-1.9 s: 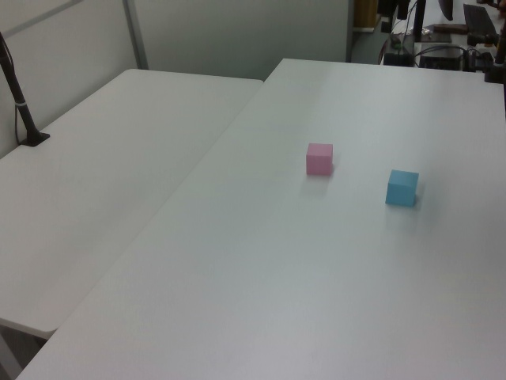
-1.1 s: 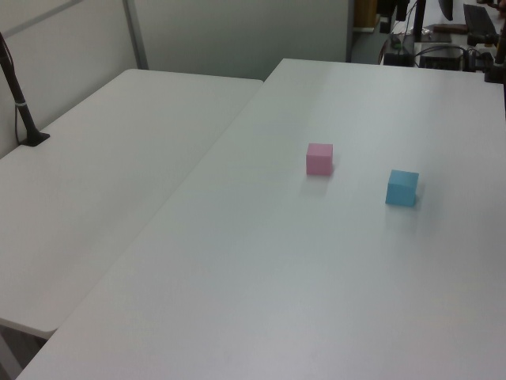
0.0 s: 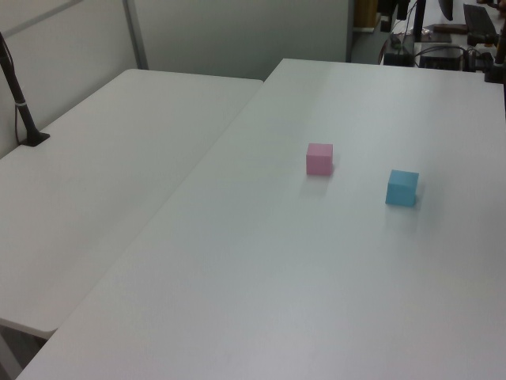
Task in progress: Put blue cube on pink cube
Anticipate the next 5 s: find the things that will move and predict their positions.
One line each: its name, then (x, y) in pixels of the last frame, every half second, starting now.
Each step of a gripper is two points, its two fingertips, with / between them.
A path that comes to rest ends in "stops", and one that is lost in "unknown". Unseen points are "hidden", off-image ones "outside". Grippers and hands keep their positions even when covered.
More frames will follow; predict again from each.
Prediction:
gripper: (401, 20)/(386, 32) (402, 20)/(387, 31) (402, 19)/(387, 31) (402, 19)/(387, 31) (404, 17)/(392, 29) (409, 18)/(399, 28) (414, 17)/(404, 26) (412, 15)/(400, 25) (405, 44)/(394, 54) (410, 91)/(403, 104) (409, 109)/(404, 123)

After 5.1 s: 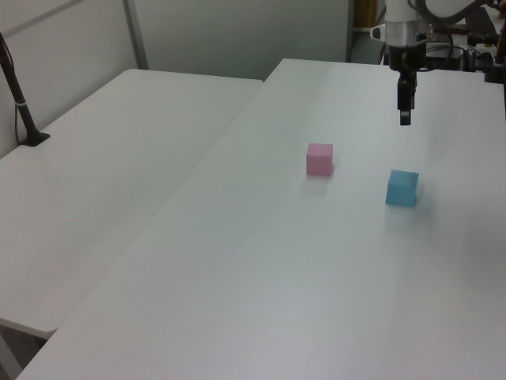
blue cube: (402, 188) (402, 188) (402, 188) (402, 188) (402, 190) (391, 143) (365, 96) (341, 116) (324, 132) (319, 137) (316, 140)
gripper: (409, 110)/(405, 125) (403, 147)/(399, 165) (403, 158)/(400, 178) (400, 168)/(397, 189) (400, 178)/(398, 191) (391, 135)/(387, 146) (366, 85)/(361, 95) (340, 105)/(335, 115) (322, 122)/(317, 132) (320, 126)/(315, 136) (322, 118)/(313, 137)

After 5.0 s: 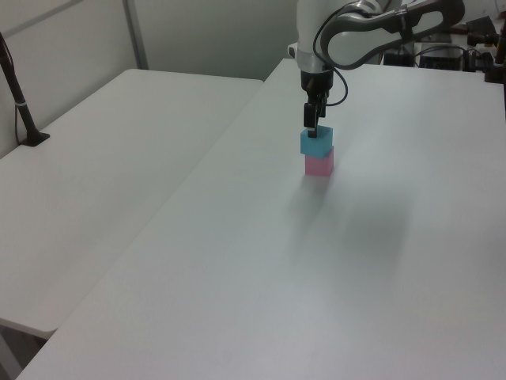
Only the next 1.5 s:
gripper: (322, 118)/(313, 137) (346, 72)/(333, 89) (399, 10)/(384, 24) (405, 6)/(391, 19)

